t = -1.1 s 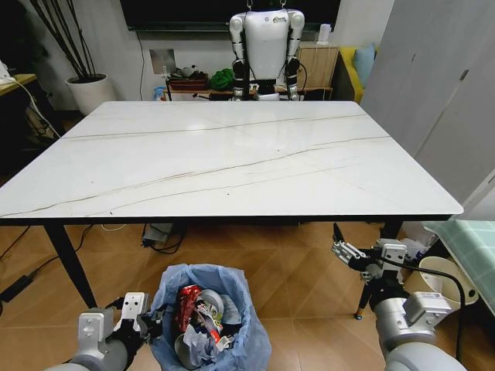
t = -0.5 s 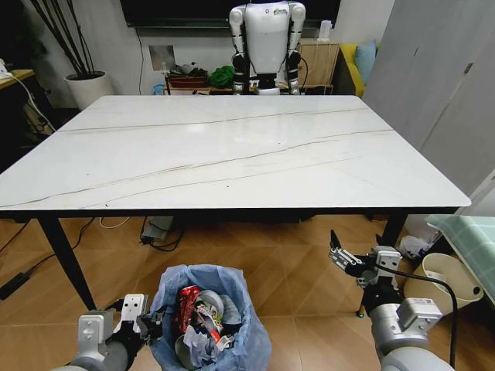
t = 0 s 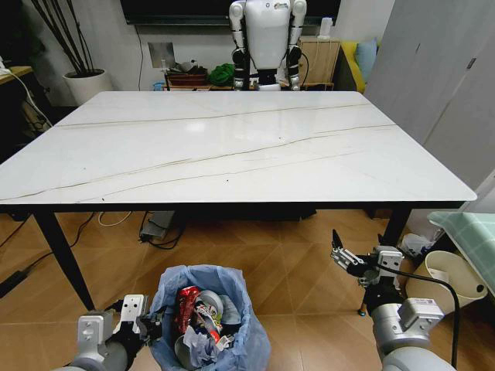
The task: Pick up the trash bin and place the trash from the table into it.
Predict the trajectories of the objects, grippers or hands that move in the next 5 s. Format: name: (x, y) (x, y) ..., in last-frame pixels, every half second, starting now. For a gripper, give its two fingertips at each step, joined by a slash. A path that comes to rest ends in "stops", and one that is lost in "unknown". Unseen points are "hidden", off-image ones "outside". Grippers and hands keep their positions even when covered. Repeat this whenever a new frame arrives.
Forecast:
trash bin with blue liner: (209, 322) (205, 319) (202, 317) (202, 317) (202, 316) (201, 316) (200, 316) (176, 314) (165, 321) (166, 324) (169, 325)
robot's left gripper: (165, 308)/(165, 308) (162, 304)/(162, 304) (159, 302)/(159, 302) (158, 301)/(158, 301) (158, 301)/(158, 301) (157, 301)/(157, 301) (156, 301)/(156, 301) (134, 303)/(134, 302) (121, 315)/(121, 315) (130, 317)/(130, 317) (131, 323)/(131, 323)

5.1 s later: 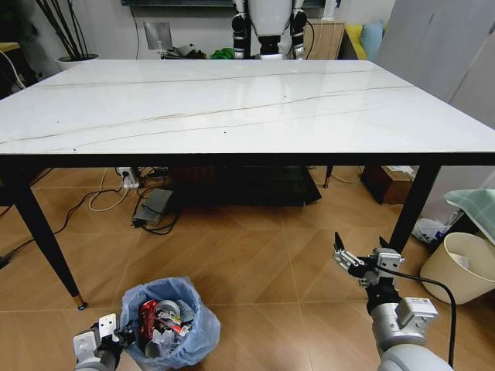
robot's left gripper: (131, 323)/(131, 323) (133, 324)/(133, 324) (133, 326)/(133, 326) (133, 328)/(133, 328) (132, 329)/(132, 329) (127, 323)/(140, 319) (103, 313)/(135, 307) (97, 263)/(138, 267) (105, 248)/(146, 257) (109, 242)/(150, 249) (112, 242)/(153, 250)

